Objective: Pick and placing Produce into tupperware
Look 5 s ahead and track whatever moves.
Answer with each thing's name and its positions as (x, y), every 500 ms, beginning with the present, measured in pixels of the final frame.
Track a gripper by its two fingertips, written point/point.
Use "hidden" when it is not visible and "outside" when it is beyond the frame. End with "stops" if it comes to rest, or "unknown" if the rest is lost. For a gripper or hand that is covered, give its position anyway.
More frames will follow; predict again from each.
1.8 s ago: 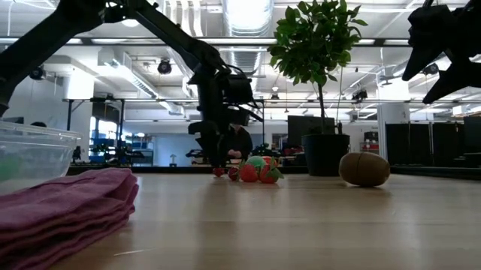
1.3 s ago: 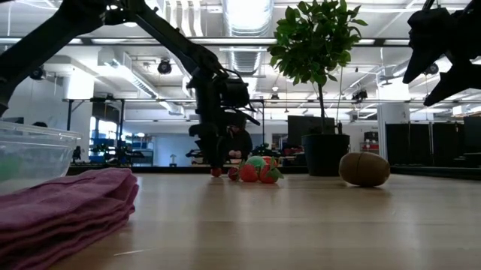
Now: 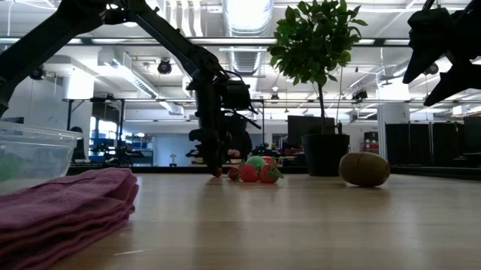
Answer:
small red berry: (217, 172) (217, 172) (221, 169) (215, 142) (148, 104) (46, 85) hidden hidden hidden hidden hidden
robot's left gripper: (219, 172)/(216, 174) (218, 173)/(216, 174) (220, 170)/(218, 171) (215, 152)/(214, 152) (178, 71)/(180, 69) (38, 87)/(44, 86) outside (150, 71)/(156, 57) (187, 142)/(205, 133) (226, 163)/(246, 156) (224, 173)/(237, 170)

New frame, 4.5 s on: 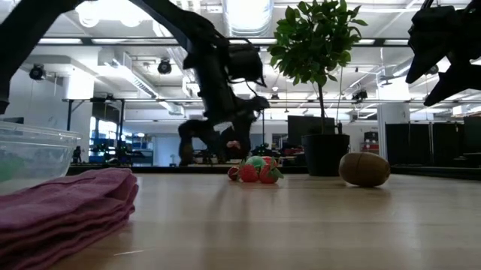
small red berry: (234, 173) (235, 173) (236, 173) (237, 173) (237, 173) (238, 173) (191, 118) (110, 74) hidden hidden hidden
robot's left gripper: (226, 163)/(246, 156) (224, 173)/(237, 170) (226, 174)/(237, 172) (231, 172)/(244, 169) (233, 174)/(246, 172) (234, 175)/(242, 173) (213, 146)/(221, 145) (109, 73)/(117, 72) outside/(5, 107) outside (35, 108)/(66, 101)
robot's right gripper: (408, 87)/(426, 106) (408, 87)/(426, 106) (407, 87)/(426, 106) (407, 87)/(426, 106) (408, 87)/(426, 107) (408, 87)/(426, 107) (408, 87)/(426, 107) (408, 87)/(425, 106) (409, 82)/(423, 104) (402, 73)/(413, 99) (384, 85)/(396, 108)

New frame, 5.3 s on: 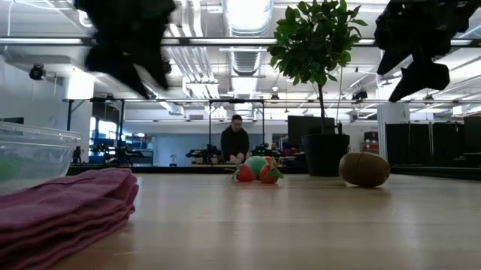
red strawberry: (244, 173) (244, 173) (244, 173) (244, 173) (244, 173) (244, 173) (221, 149) (162, 89) (64, 118) (5, 136) hidden
robot's left gripper: (150, 99)/(166, 89) (223, 130)/(224, 127) (246, 159)/(246, 160) (248, 159)/(248, 161) (249, 171)/(249, 173) (248, 176)/(248, 179) (241, 171)/(240, 173) (169, 97)/(170, 94) (21, 91)/(31, 93) outside outside/(4, 126)
robot's right gripper: (379, 79)/(390, 103) (376, 74)/(391, 99) (373, 75)/(391, 100) (370, 76)/(388, 100) (370, 77)/(387, 100) (369, 78)/(387, 101) (369, 78)/(387, 101) (368, 78)/(384, 100) (365, 78)/(379, 99) (366, 80)/(379, 101) (378, 96)/(383, 116)

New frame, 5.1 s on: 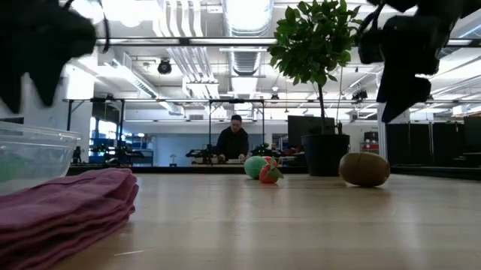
brown kiwi: (365, 170) (365, 170) (363, 170) (362, 170) (361, 170) (351, 162) (302, 124) (253, 86) (204, 55) (161, 34) (146, 28)
robot's left gripper: (10, 112)/(39, 106) (130, 27)/(151, 3) (127, 12)/outside (127, 12)/outside (132, 12)/outside (135, 15)/outside (135, 16)/outside (125, 34)/(142, 9) (108, 29)/(124, 6) (68, 50)/(69, 46) (66, 26)/(65, 15)
robot's right gripper: (378, 107)/(383, 124) (367, 142)/(384, 154) (349, 163)/(367, 160) (361, 179)/(376, 171) (359, 180)/(368, 174) (357, 179)/(362, 176) (332, 167)/(339, 171) (244, 82)/(256, 106) (198, 36)/(209, 65) (143, 8)/(152, 45) (116, 11)/(125, 47)

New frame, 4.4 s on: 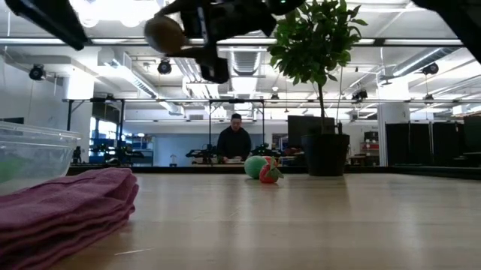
brown kiwi: (165, 35) (149, 29) (133, 24) (121, 19) (116, 16) (113, 19) (116, 26) (115, 28) (112, 25) (115, 22) (122, 13)
robot's left gripper: (80, 49)/(82, 41) (61, 31)/(60, 23) outside (67, 6)/outside (85, 25)/outside (92, 24)/outside (64, 46)/(72, 5) (80, 32)/outside (84, 27)/outside (94, 22)/outside (98, 11)/outside
robot's right gripper: (155, 18)/(165, 53) (117, 7)/(126, 43) (116, 7)/(125, 44) outside/(119, 34) outside/(113, 28) (105, 1)/(113, 36) (105, 6)/(115, 40) (107, 11)/(117, 46) (103, 8)/(114, 43) (104, 3)/(114, 39) outside/(121, 25)

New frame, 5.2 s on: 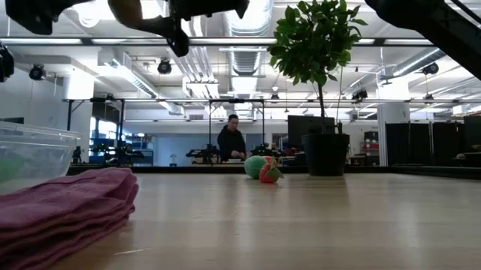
brown kiwi: (125, 8) hidden hidden hidden hidden hidden hidden hidden (54, 14) hidden (1, 81)
robot's left gripper: outside outside (112, 5)/outside (126, 5)/outside outside outside outside outside (42, 17)/outside outside outside
robot's right gripper: outside/(125, 22) outside/(123, 14) outside outside outside outside outside outside/(128, 17) (198, 46)/(202, 64) (227, 62)/(231, 73) (238, 67)/(241, 75)

